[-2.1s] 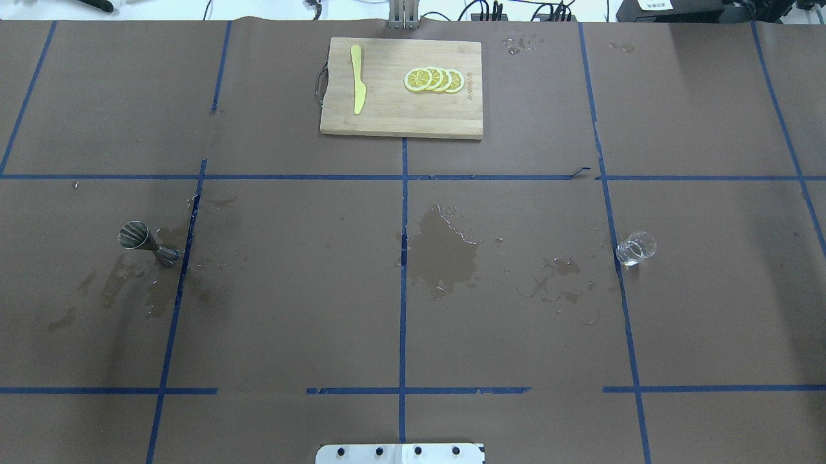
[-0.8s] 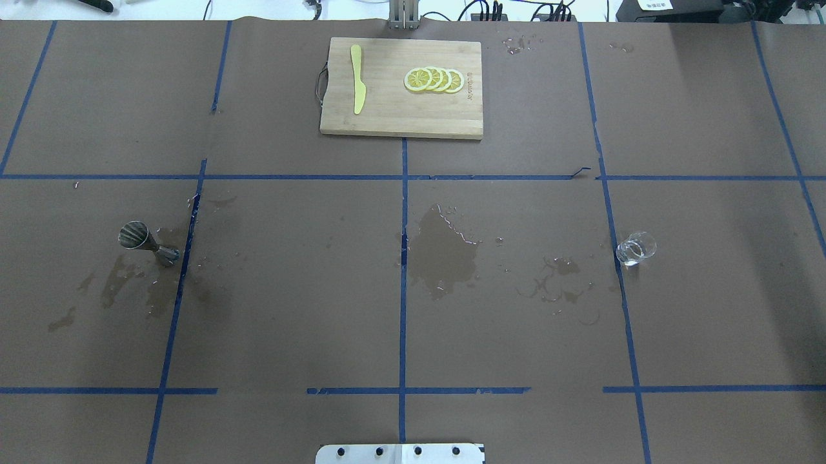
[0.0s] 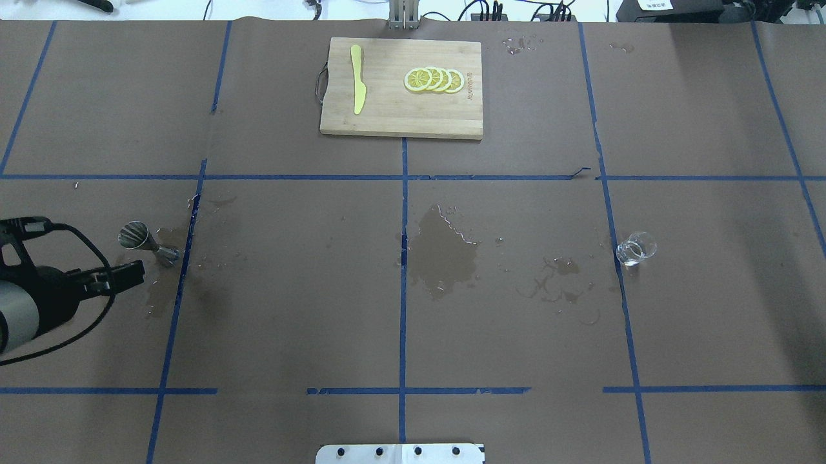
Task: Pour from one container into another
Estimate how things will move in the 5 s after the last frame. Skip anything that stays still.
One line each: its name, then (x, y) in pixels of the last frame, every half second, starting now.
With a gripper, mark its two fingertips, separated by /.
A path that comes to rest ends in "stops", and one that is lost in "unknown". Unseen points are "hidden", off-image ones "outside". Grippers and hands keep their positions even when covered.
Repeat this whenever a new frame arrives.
metal jigger: (146, 242) (146, 242) (146, 242) (146, 242) (146, 242) (146, 242) (146, 242) (146, 242) (147, 240) (153, 232) (166, 217)
robot's left gripper: (82, 275)/(140, 267) (109, 302)/(165, 293) (121, 283)/(175, 274) (131, 268)/(181, 259) (114, 247)/(162, 238) (129, 244)/(174, 235) (137, 244)/(180, 235) (142, 240)/(177, 233) (146, 237)/(172, 232) (149, 233)/(162, 230) (159, 214)/(171, 212)
robot's right gripper: outside outside outside (799, 170)/outside (783, 182)/outside (784, 190)/outside (777, 199)/outside (752, 206)/(813, 213) (723, 211)/(783, 217) (709, 215)/(768, 220) (686, 227)/(743, 228)

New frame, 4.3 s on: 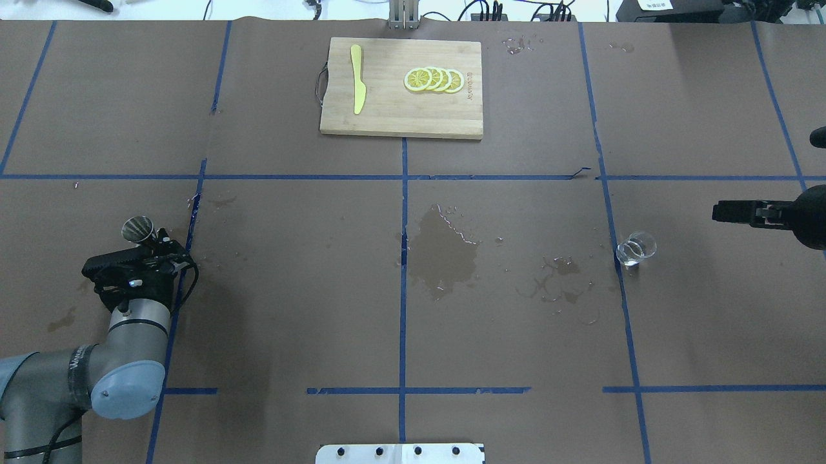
metal jigger: (150, 237) (162, 222) (174, 207) (184, 199) (188, 200) (188, 200) (188, 200) (188, 200) (187, 199) (189, 198) (202, 199)
small clear glass cup: (636, 249) (636, 249) (636, 249) (636, 249) (636, 249) (636, 249) (636, 249) (636, 249) (636, 249) (636, 245) (633, 232)
robot's left gripper: (151, 234)/(164, 231) (155, 222)/(167, 219) (178, 200)/(191, 198) (194, 195)/(206, 194) stops
robot's right gripper: (714, 213)/(773, 218) (693, 222)/(751, 225) (665, 231)/(718, 232) (638, 246)/(689, 243) (618, 250)/(667, 246) (609, 250)/(656, 246) (603, 246)/(650, 242) (604, 244)/(650, 240) (608, 240)/(647, 237) (614, 238)/(639, 236) (613, 224)/(639, 221)

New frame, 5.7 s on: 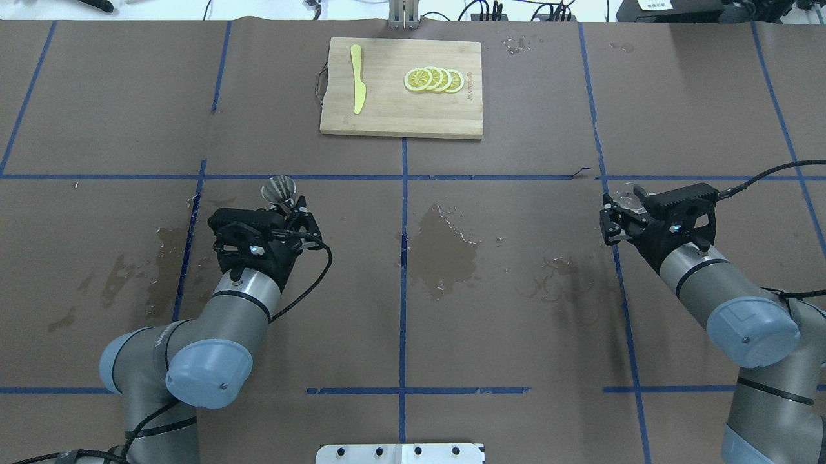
metal jigger: (285, 201) (355, 215) (388, 223) (408, 228) (418, 224) (431, 222) (440, 219) stops
small clear glass cup: (626, 202) (596, 174) (567, 165) (542, 162) hidden hidden hidden hidden hidden hidden (472, 158)
robot's left gripper: (299, 200)/(311, 202) (361, 215)/(372, 220) (400, 229)/(411, 234) (410, 232)/(420, 238) (424, 230)/(433, 237) (432, 227)/(441, 234) (440, 225)/(449, 232) (447, 223)/(455, 231) stops
robot's right gripper: (602, 194)/(629, 186) (570, 171)/(596, 161) (546, 162)/(571, 147) (512, 166)/(536, 147) (493, 186)/(515, 163) (491, 192)/(511, 167) (476, 187)/(494, 160) (474, 187)/(490, 159) (465, 178)/(478, 147) (465, 172)/(475, 140) (466, 171)/(473, 139)

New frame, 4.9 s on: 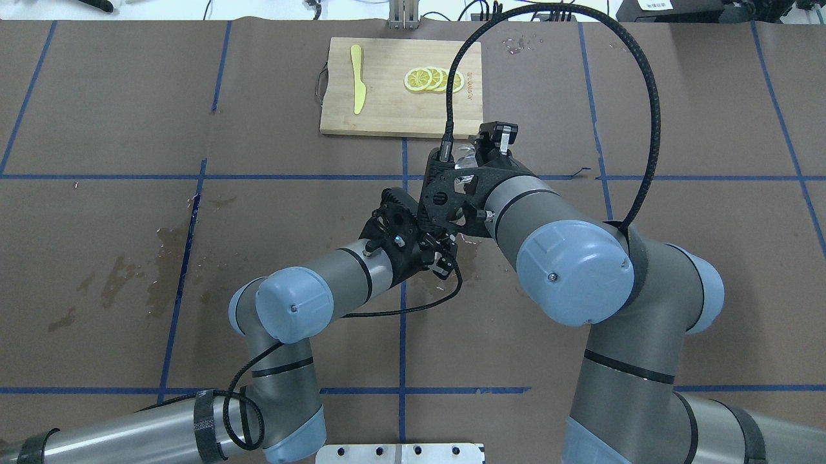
metal jigger: (444, 217) (444, 214) (444, 214) hidden hidden hidden hidden hidden hidden (438, 201) (411, 189)
small clear glass cup: (472, 159) (471, 157) (470, 157) (465, 157) (462, 155) (460, 151) (459, 153) (456, 153) (472, 139) (511, 111) hidden
robot's left gripper: (448, 221)/(456, 229) (446, 218)/(455, 226) (446, 218)/(454, 226) (445, 218)/(454, 226) (445, 218)/(454, 226) (445, 218)/(453, 226) (445, 218)/(453, 225) (444, 215)/(453, 223) (443, 211)/(452, 219) (440, 203)/(449, 211) (416, 195)/(425, 202)
robot's right gripper: (465, 172)/(473, 141) (469, 167)/(474, 135) (471, 164)/(473, 132) (466, 169)/(466, 138) (458, 160)/(455, 128) (460, 156)/(455, 124) (457, 159)/(453, 127) (453, 162)/(456, 130) (456, 149)/(466, 116) (494, 123)/(512, 91) (538, 136)/(564, 112)

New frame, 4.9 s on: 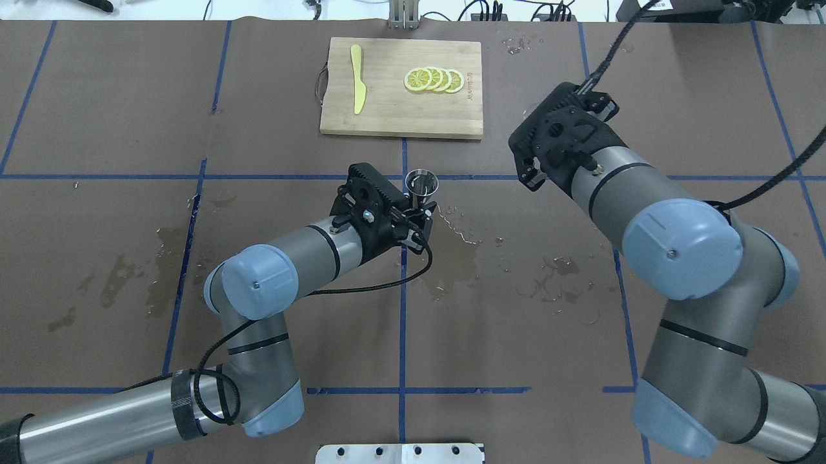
metal jigger: (421, 193) (370, 172) (289, 144) (195, 135) (132, 150) (101, 176) (114, 207) (132, 234) (146, 245) (154, 247) (154, 247)
small clear glass cup: hidden (619, 147) (654, 156) (690, 171) (703, 182) (702, 189) (697, 192) (680, 204) (673, 213) stops
robot's left gripper: (424, 196)/(433, 204) (380, 176)/(389, 183) (287, 142)/(297, 148) (192, 131)/(203, 136) (134, 150)/(146, 152) (115, 176)/(126, 175) (132, 209)/(143, 209) (144, 224)/(155, 224) (158, 236)/(169, 236) (157, 237)/(173, 238) (151, 241)/(185, 244)
robot's right gripper: (526, 130)/(551, 105) (591, 149)/(619, 130) (634, 159)/(664, 147) (667, 173)/(696, 171) (678, 173)/(705, 177) (681, 176)/(707, 184) (673, 180)/(698, 188) (659, 191)/(685, 198) (652, 198)/(677, 205) stops

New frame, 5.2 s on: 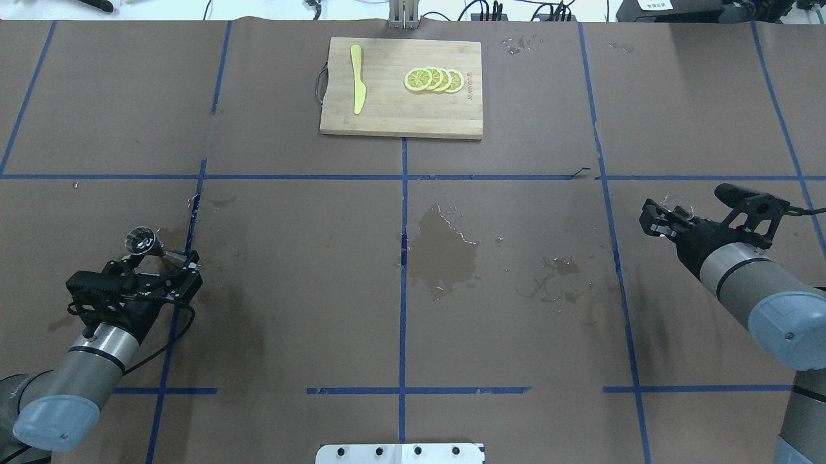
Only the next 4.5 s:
small clear glass cup: (670, 218) (668, 221) (667, 224) (659, 232) (644, 246) (632, 257) stops
robot's left gripper: (149, 247)/(194, 252) (148, 263)/(194, 273) (141, 281)/(185, 296) (133, 295)/(176, 313) (114, 300)/(155, 319) (107, 295)/(148, 315) (103, 289)/(143, 310) (101, 286)/(141, 307) (97, 285)/(135, 305) (95, 285)/(130, 306)
robot's right gripper: (646, 204)/(672, 210) (644, 207)/(670, 212) (643, 211)/(669, 216) (640, 217)/(666, 221) (620, 235)/(645, 240) (617, 245)/(642, 248) (617, 243)/(649, 247) (611, 246)/(659, 251) (604, 250)/(651, 254) (607, 264)/(658, 266)

